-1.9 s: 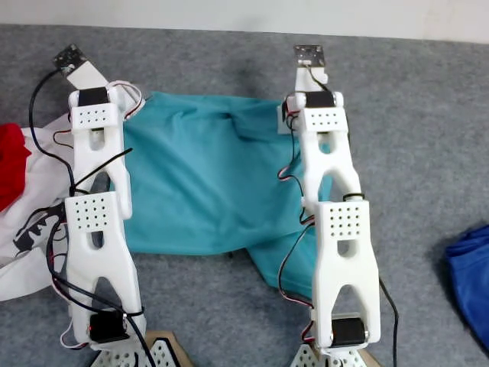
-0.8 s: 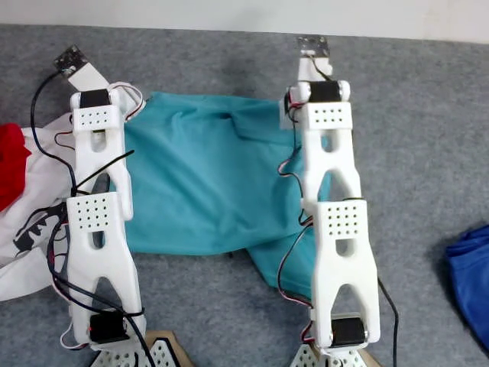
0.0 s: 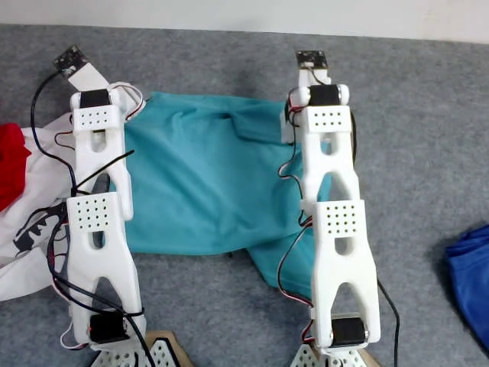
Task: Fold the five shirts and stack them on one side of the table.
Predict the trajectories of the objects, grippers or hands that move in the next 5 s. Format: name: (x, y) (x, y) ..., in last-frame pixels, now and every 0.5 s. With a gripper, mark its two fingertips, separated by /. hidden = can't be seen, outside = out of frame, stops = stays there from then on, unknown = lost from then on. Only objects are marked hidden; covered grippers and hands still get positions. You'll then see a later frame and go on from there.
teal printed shirt: (226, 182) (226, 182) (226, 182) (226, 182) (226, 182) (226, 182) (226, 182) (226, 182) (224, 186) (224, 200) (227, 208)
left gripper: (128, 115)/(146, 122) (128, 115)/(146, 122) (128, 115)/(146, 122) (122, 113)/(138, 122) (117, 112)/(131, 122) (119, 114)/(127, 120) (121, 110)/(125, 114) (112, 104)/(116, 108) (93, 102)/(97, 106) (92, 140)/(96, 143) (99, 205)/(104, 207)
right gripper: (310, 128)/(310, 145) (309, 130)/(309, 136) (309, 130)/(309, 135) (310, 128)/(310, 132) (310, 126)/(310, 131) (310, 126)/(310, 131) (312, 123)/(312, 127) (321, 109)/(321, 114) (332, 118)/(332, 122) (340, 161)/(340, 166) (343, 221)/(344, 226)

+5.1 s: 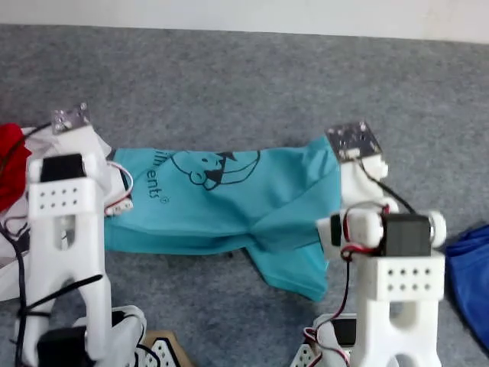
left gripper: (100, 218)/(105, 220) (97, 235)/(102, 236) (94, 228)/(108, 225) (90, 222)/(113, 214) (87, 216)/(118, 203) (98, 217)/(123, 208) (108, 219)/(128, 214) (115, 220)/(131, 217) stops
right gripper: (344, 233)/(345, 238) (349, 258)/(351, 264) (347, 262)/(351, 271) (346, 265)/(351, 279) (344, 268)/(351, 287) (335, 269)/(343, 290) (326, 270)/(334, 293) (321, 273)/(328, 293) (321, 279)/(324, 287) (321, 263)/(324, 269) (318, 223)/(321, 228)

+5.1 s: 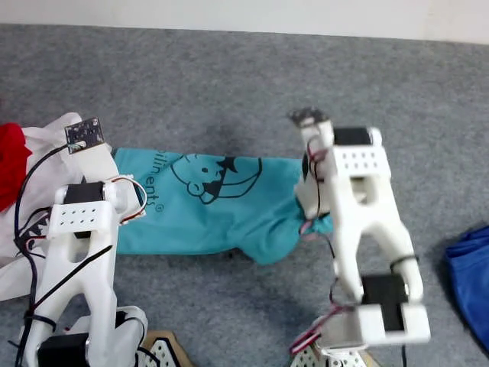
teal printed shirt: (224, 204) (221, 196) (222, 197) (223, 203) (225, 209) (225, 209) (226, 209) (226, 209) (225, 205) (221, 198) (218, 192)
right gripper: (317, 213)/(319, 218) (316, 175)/(318, 180) (318, 160)/(324, 176) (337, 204)/(338, 228) (357, 248)/(352, 280) (335, 254)/(336, 286) (319, 261)/(330, 285) (319, 266)/(323, 271) (319, 246)/(323, 251) (315, 201)/(319, 206) (306, 167)/(310, 172)

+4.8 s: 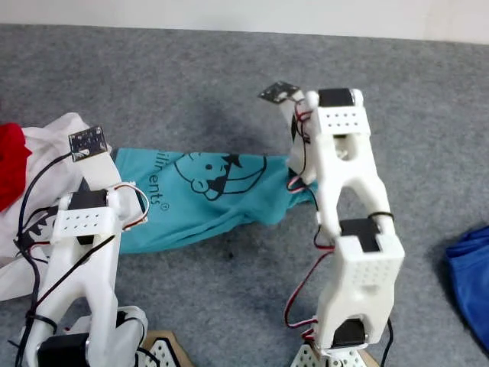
right gripper: (309, 174)/(313, 179) (302, 156)/(306, 161) (300, 142)/(310, 152) (302, 160)/(314, 174) (296, 194)/(309, 209) (268, 196)/(283, 209) (264, 182)/(279, 194) (254, 158)/(269, 169) (274, 152)/(285, 164) (298, 161)/(307, 174) (318, 171)/(324, 183)

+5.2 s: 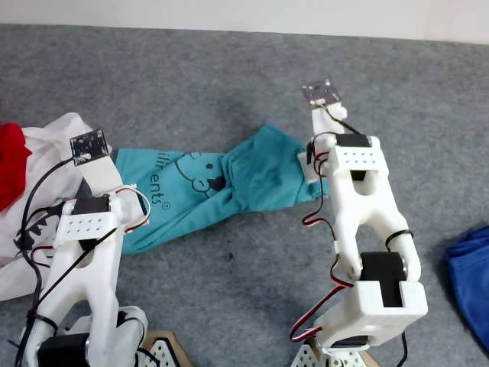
teal printed shirt: (219, 186) (220, 190) (221, 192) (221, 192) (220, 192) (220, 192) (219, 193) (220, 197) (221, 201) (221, 204) (221, 206)
left gripper: (118, 225)/(134, 222) (118, 225)/(134, 222) (118, 225)/(134, 222) (136, 216)/(150, 215) (162, 213)/(172, 214) (188, 209)/(195, 212) (215, 205)/(218, 211) (212, 209)/(215, 215) (210, 212)/(213, 217) (207, 210)/(210, 215) (204, 207)/(207, 213)
right gripper: (321, 175)/(324, 181) (325, 205)/(327, 209) (345, 218)/(348, 226) (328, 203)/(334, 217) (321, 200)/(327, 214) (314, 196)/(320, 211) (306, 193)/(313, 208) (319, 203)/(324, 213) (329, 213)/(332, 219) (329, 222)/(332, 228) (329, 230)/(332, 237)

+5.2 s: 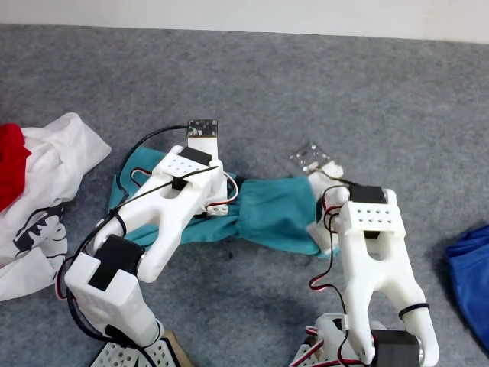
teal printed shirt: (221, 206) (220, 210) (219, 213) (219, 213) (219, 213) (219, 213) (222, 213) (225, 213) (235, 212) (257, 212) (275, 212)
left gripper: (202, 206)/(206, 212) (201, 215)/(204, 220) (199, 223)/(202, 228) (148, 224)/(157, 225) (99, 228)/(120, 223) (97, 238)/(134, 226) (107, 233)/(131, 226) (116, 227)/(128, 225) (149, 224)/(154, 226) (217, 225)/(221, 228) (270, 226)/(274, 229)
right gripper: (329, 234)/(332, 241) (337, 227)/(341, 236) (346, 219)/(350, 232) (351, 218)/(350, 233) (353, 219)/(347, 234) (349, 219)/(346, 234) (349, 219)/(346, 234) (349, 219)/(346, 234) (355, 219)/(352, 234) (369, 220)/(367, 235) (380, 221)/(378, 236)

